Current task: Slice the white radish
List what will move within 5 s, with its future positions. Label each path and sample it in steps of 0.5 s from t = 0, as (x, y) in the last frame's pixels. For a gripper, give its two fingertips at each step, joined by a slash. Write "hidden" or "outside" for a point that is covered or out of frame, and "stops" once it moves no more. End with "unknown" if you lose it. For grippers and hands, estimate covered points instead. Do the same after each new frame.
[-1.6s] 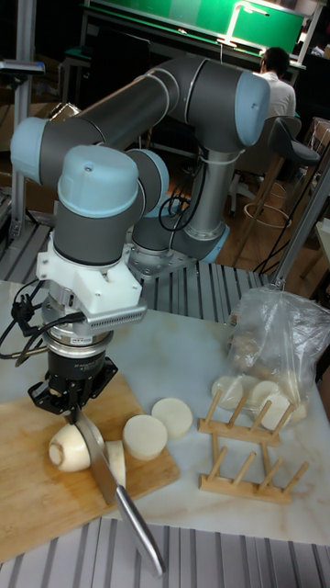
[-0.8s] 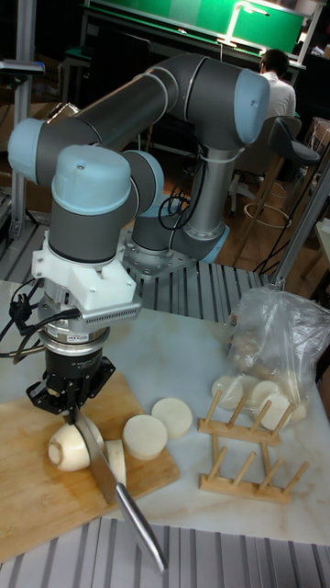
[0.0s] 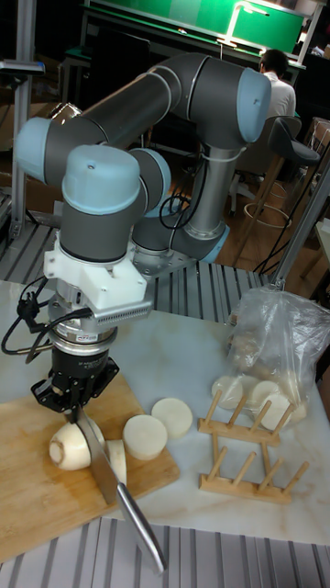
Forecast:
steel kitchen knife: (115, 484) (110, 488) (105, 491) (109, 490) (111, 488) (112, 487) (111, 484) (110, 481) (109, 478) (107, 476) (106, 475)
white radish end piece: (74, 445) (71, 447) (70, 449) (71, 447) (72, 447) (73, 446) (74, 444) (74, 442) (72, 440) (71, 438) (69, 440)
thick white radish slice: (91, 439) (88, 440) (85, 441) (87, 440) (88, 439) (90, 438) (90, 436) (90, 434) (89, 432) stops
black two-finger gripper: (73, 422)/(79, 420) (63, 424)/(81, 416) (56, 426)/(83, 413) (64, 427)/(87, 417) (70, 424)/(89, 416) (73, 421)/(88, 414) (74, 417)/(83, 413) (74, 415)/(80, 412) (72, 415)/(78, 412) (70, 414)/(76, 412) (68, 415)/(73, 413)

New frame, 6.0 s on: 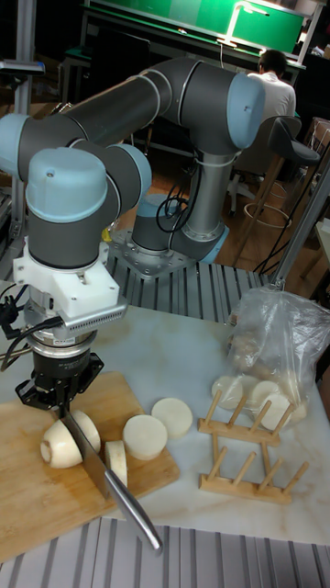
steel kitchen knife: (103, 473) (99, 481) (95, 484) (91, 482) (88, 481) (87, 482) (85, 483) (85, 480) (82, 478) (78, 475) (75, 472)
white radish end piece: (64, 443) (60, 451) (53, 458) (43, 464) (33, 469) (25, 473) (18, 477) stops
thick white radish slice: (84, 434) (82, 441) (81, 447) (81, 449) (81, 451) stops
black two-finger gripper: (61, 417)/(67, 415) (58, 424)/(64, 421) (55, 427)/(61, 424) (50, 425)/(56, 422) (47, 424)/(53, 421) (46, 423)/(53, 421) (45, 422)/(52, 419) (45, 415)/(52, 412) (44, 413)/(50, 410) (41, 412)/(48, 410) (39, 410)/(47, 407)

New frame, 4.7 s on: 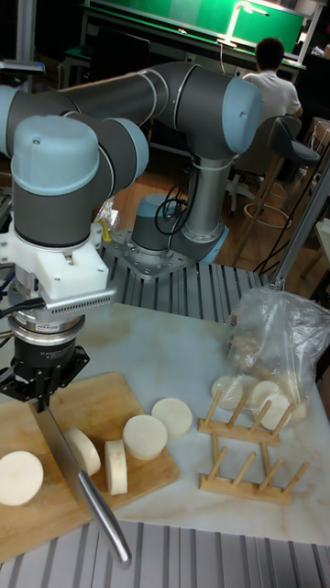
steel kitchen knife: (76, 474) (75, 470) (73, 467) (73, 461) (75, 452) (73, 462) (72, 471) (74, 464) (76, 458) (126, 440) (187, 419)
black two-finger gripper: (40, 412)/(47, 409) (38, 409)/(47, 406) (37, 407)/(47, 403) (35, 408)/(48, 403) (32, 414)/(49, 407) (37, 423)/(51, 417) (43, 431)/(53, 428) (48, 421)/(57, 418) (54, 411)/(61, 409) (106, 391)/(113, 389) (171, 368)/(177, 367)

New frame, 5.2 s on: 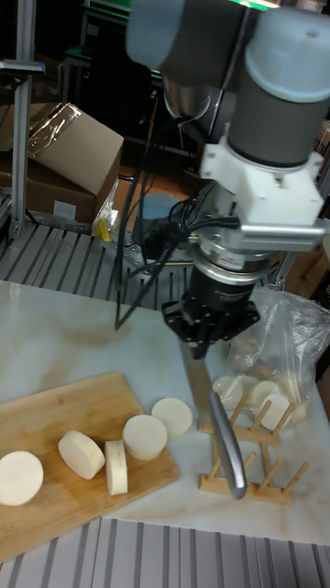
steel kitchen knife: (211, 411) (233, 414) (244, 417) (247, 422) (250, 426) (247, 435) (241, 447) (236, 458) (232, 460) (228, 462) (229, 463)
black two-finger gripper: (197, 359)/(203, 358) (225, 364)/(231, 364) (238, 369)/(244, 369) (241, 374)/(247, 375) (245, 380)/(250, 380) (243, 391)/(248, 391) (237, 406)/(243, 406) (232, 418)/(238, 418) (229, 420)/(235, 420) (226, 422)/(232, 422) (226, 424)/(233, 425)

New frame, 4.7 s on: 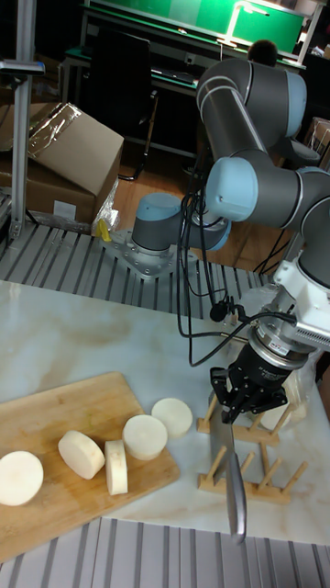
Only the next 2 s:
steel kitchen knife: (227, 462) (230, 464) (232, 466) (235, 467) (237, 469)
black two-finger gripper: (225, 423)/(230, 423) (226, 425)/(234, 426) (226, 426)/(235, 429) (221, 427)/(229, 429) (216, 428)/(222, 430)

